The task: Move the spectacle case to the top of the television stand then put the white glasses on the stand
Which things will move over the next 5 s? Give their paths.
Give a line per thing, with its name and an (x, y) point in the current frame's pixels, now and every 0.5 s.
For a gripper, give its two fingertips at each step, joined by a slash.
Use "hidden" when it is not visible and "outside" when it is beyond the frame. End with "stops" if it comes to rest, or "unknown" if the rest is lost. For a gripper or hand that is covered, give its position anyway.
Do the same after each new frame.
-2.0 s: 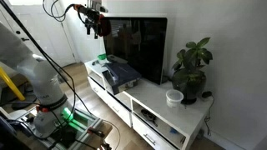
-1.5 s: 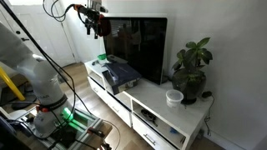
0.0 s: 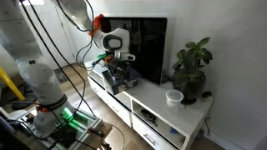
gripper: (125, 85)/(118, 81) (125, 84)/(118, 80) (126, 94)/(119, 90) (133, 104)/(125, 100) (134, 103)/(126, 100) (135, 110)/(127, 105) (140, 114)/(133, 109) (141, 115)/(134, 109) (141, 118)/(133, 114) (144, 118)/(136, 114) (144, 116)/(136, 113)

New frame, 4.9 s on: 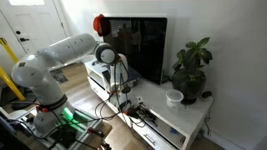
black spectacle case: (148, 115) (148, 115) (148, 115) (148, 115) (147, 116) (147, 117) (146, 118) (146, 120) (142, 122) (140, 122) (143, 116)
gripper: (144, 116)/(136, 113) (144, 115)/(136, 113) (144, 115)/(136, 112) (145, 115)/(137, 113) (143, 115)/(139, 115) (142, 114)/(142, 114) (143, 113)/(143, 113) (143, 116)/(143, 116) (140, 119)/(140, 119) (135, 118)/(135, 118) (137, 114)/(136, 114)

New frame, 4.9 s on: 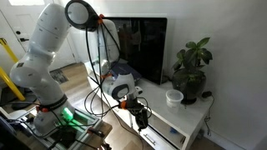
black spectacle case: (142, 119) (146, 108) (145, 101) (144, 95) (146, 94) (148, 94) stops
gripper: (136, 115)/(136, 115) (139, 106)/(138, 106) (135, 96)/(135, 97) (136, 93)/(136, 93) (138, 94)/(138, 94) (142, 92)/(137, 95) (143, 92)/(134, 95) (144, 89)/(135, 92) (144, 90)/(136, 91) (144, 90)/(138, 90) (146, 90)/(141, 90)

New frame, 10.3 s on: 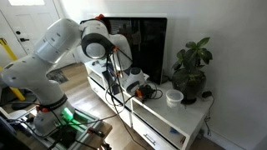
gripper: (145, 94)/(144, 94) (144, 94)/(144, 94) (144, 92)/(144, 92) (142, 90)/(142, 90) (142, 88)/(141, 88) (144, 89)/(139, 90) (145, 90)/(139, 91) (146, 89)/(140, 89) (147, 89)/(142, 89) (147, 91)/(142, 91) (147, 93)/(143, 92)

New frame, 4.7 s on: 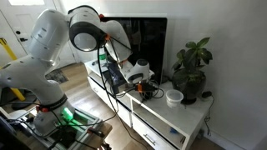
gripper: (147, 91)/(142, 91) (147, 93)/(143, 93) (145, 93)/(145, 93) (146, 91)/(145, 91) (144, 85)/(143, 85) (146, 87)/(146, 87) (154, 95)/(153, 95) (154, 102)/(153, 102) (155, 102)/(154, 102) (157, 101)/(152, 100) (159, 98)/(149, 95)

